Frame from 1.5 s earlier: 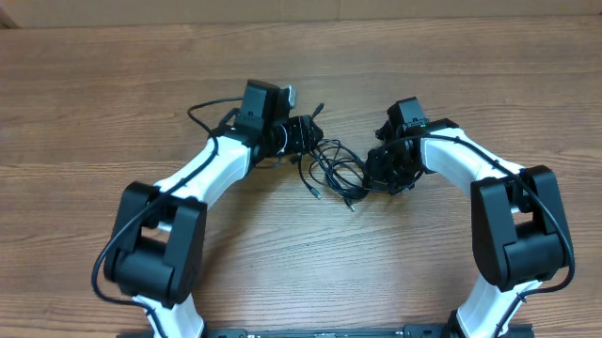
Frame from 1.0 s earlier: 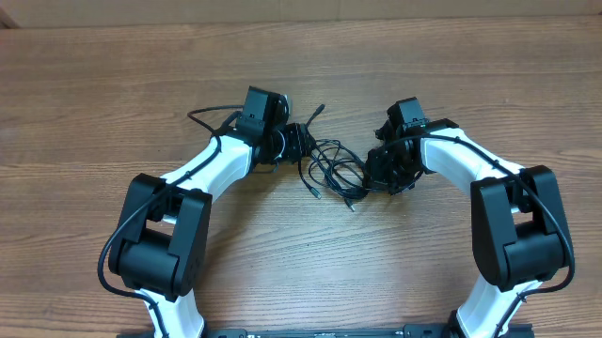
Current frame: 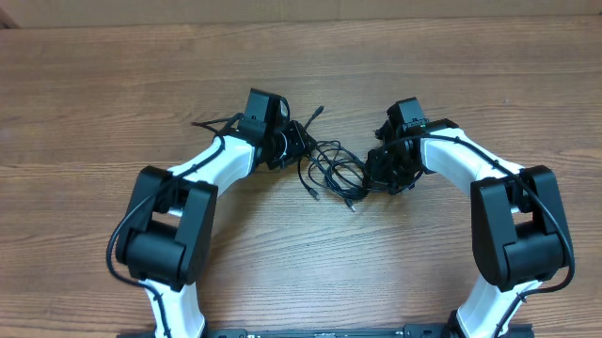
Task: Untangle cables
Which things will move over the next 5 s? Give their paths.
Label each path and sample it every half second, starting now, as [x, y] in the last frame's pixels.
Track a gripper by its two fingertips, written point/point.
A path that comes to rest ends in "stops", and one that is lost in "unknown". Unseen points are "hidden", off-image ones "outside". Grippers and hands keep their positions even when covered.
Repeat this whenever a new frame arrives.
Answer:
thick black cable: [339, 167] [346, 166] [354, 164] [358, 166] [359, 170] [354, 174] [344, 177] [339, 178] stops
thin black cable: [339, 171] [344, 168] [350, 165] [346, 170] [334, 179] [328, 184] [326, 188] stops
robot's left gripper: [304, 151]/[316, 144] [327, 134]/[327, 134] [329, 129]/[329, 129] [298, 152]/[298, 152] [245, 170]/[246, 170] [228, 179]/[252, 175] [268, 167]/[293, 166] [274, 188]/[299, 187] [270, 193]/[296, 191] [274, 189]/[299, 187] [283, 189]/[310, 188]
robot's right gripper: [369, 183]/[369, 183] [370, 183]/[370, 183] [371, 177]/[371, 177] [388, 181]/[388, 181] [389, 182]/[393, 182] [389, 183]/[417, 187] [370, 185]/[403, 192] [357, 193]/[396, 201] [354, 182]/[392, 189] stops

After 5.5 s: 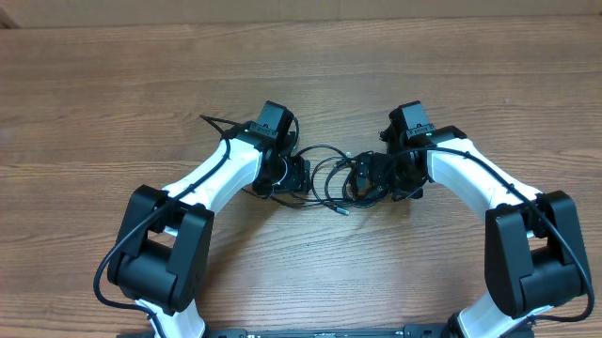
thick black cable: [339, 178] [339, 178] [336, 180] [333, 182] [328, 186] [325, 188] [313, 185] [293, 182] [283, 181] [293, 185] [293, 188]
thin black cable: [325, 190] [325, 190] [323, 190] [322, 190] [318, 193] [317, 194] [306, 192] [288, 191] [278, 189] stops
robot's left gripper: [282, 188]/[309, 186] [283, 187]/[309, 185] [280, 186]/[308, 184] [284, 185]/[303, 184] [293, 185]/[293, 185] [293, 184]/[293, 184] [286, 168]/[289, 168] [250, 162]/[250, 162] [233, 162]/[234, 161] [276, 162]/[276, 162] [271, 165]/[288, 165]
robot's right gripper: [354, 182]/[392, 189] [354, 181]/[392, 189] [354, 181]/[392, 189] [347, 170]/[383, 177] [350, 169]/[366, 174] [365, 173]/[365, 174] [372, 172]/[376, 174] [345, 203]/[349, 205] [332, 220]/[339, 222] [345, 187]/[347, 187] [332, 185]/[341, 187]

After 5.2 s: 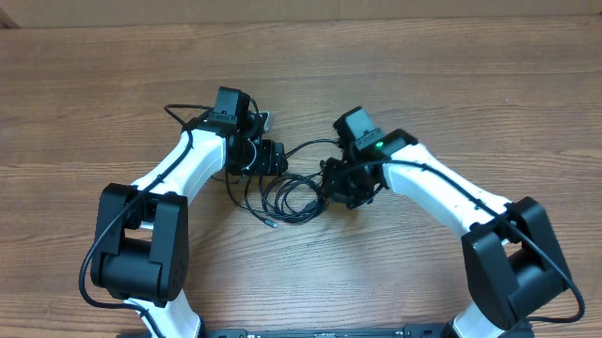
thick black cable: [293, 188] [293, 188] [294, 187] [295, 187] [295, 187] [295, 187] [295, 187] [299, 188] [305, 188] [313, 185] [314, 185]
thin black cable: [282, 192] [282, 192] [283, 191] [285, 190] [287, 189] [287, 189] [287, 189] [293, 190] [299, 191] [307, 190] [308, 190]
robot's left gripper: [258, 167]/[286, 166] [245, 179]/[273, 176] [263, 207]/[263, 207] [285, 222]/[286, 222] [282, 212]/[291, 206] [284, 219]/[294, 212] [279, 222]/[287, 215] [283, 218]/[284, 218] [290, 212]/[290, 212] [305, 207]/[305, 207] [307, 213]/[307, 213]
robot's right gripper: [323, 194]/[331, 196] [316, 192]/[329, 196] [316, 188]/[328, 192] [316, 188]/[329, 192] [316, 188]/[329, 192] [316, 188]/[329, 192] [316, 188]/[329, 192] [318, 195]/[338, 199] [325, 202]/[352, 204] [331, 201]/[359, 201] [344, 203]/[374, 201]

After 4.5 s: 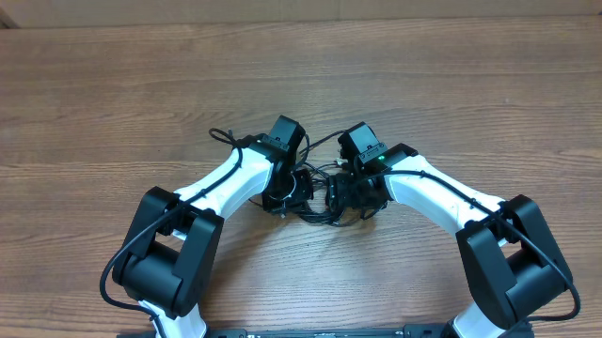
robot's left gripper: [305, 207]/[305, 207] [307, 213]/[307, 213] [291, 210]/[307, 203] [290, 220]/[301, 215] [280, 220]/[291, 215] [228, 225]/[243, 220] [214, 217]/[231, 211] [268, 198]/[284, 192] [289, 213]/[300, 209] [284, 212]/[295, 207] [258, 226]/[268, 223]
robot's right gripper: [331, 201]/[359, 201] [344, 203]/[374, 201] [344, 201]/[374, 200] [343, 200]/[374, 199] stops

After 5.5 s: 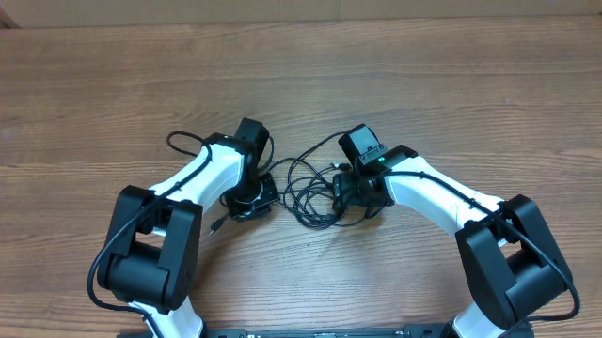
thick black cable: [306, 189] [308, 189] [309, 189] [310, 188] [312, 188] [313, 186] [314, 185] [315, 183] [316, 183] [318, 182] [326, 178]
thin black cable: [309, 189] [309, 188] [310, 188] [310, 187] [311, 186] [311, 185] [312, 183] [312, 182] [313, 182] [316, 180] [326, 177]
robot's left gripper: [265, 216]/[265, 216] [283, 215]/[284, 214] [293, 215]/[293, 214] [296, 207]/[296, 207] [296, 215]/[308, 210] [299, 208]/[308, 203] [304, 203]/[305, 203] [300, 198]/[305, 194] [301, 197]/[305, 195] [307, 194]/[307, 194] [314, 179]/[314, 179]
robot's right gripper: [340, 198]/[370, 196] [333, 200]/[351, 200] [334, 203]/[348, 204] [333, 202]/[349, 205] [333, 202]/[349, 205] [333, 201]/[349, 205] [329, 201]/[353, 206] [330, 204]/[356, 209] [330, 203]/[358, 208] stops

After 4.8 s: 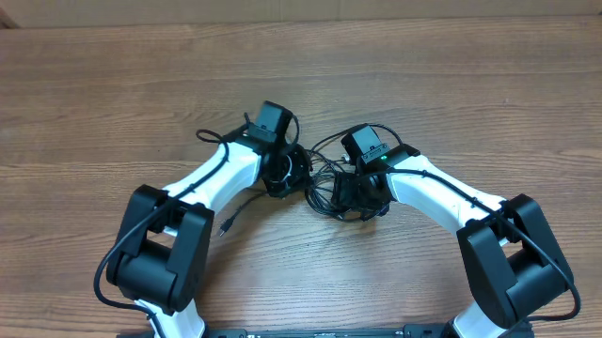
thick black cable: [324, 178] [329, 177] [331, 175] [328, 176] [331, 176] [329, 180] [321, 186] [313, 189] stops
thin black cable: [322, 178] [332, 176] [340, 174] [331, 181] [331, 186] [330, 189] [325, 192] [318, 194] stops
robot's left gripper: [311, 182]/[312, 182] [324, 166]/[324, 166] [317, 166]/[318, 166] [267, 203]/[267, 203] [248, 206]/[251, 206] [280, 188]/[285, 186] [287, 191]/[300, 188] [292, 185]/[307, 183] [275, 194]/[295, 191] [269, 194]/[288, 191] [270, 197]/[286, 194]
robot's right gripper: [336, 202]/[362, 206] [340, 204]/[365, 208] [349, 203]/[377, 207] [349, 202]/[377, 206] [357, 203]/[370, 204] [361, 205]/[361, 205] [349, 214]/[349, 214] [337, 215]/[337, 215] [326, 211]/[330, 212] stops

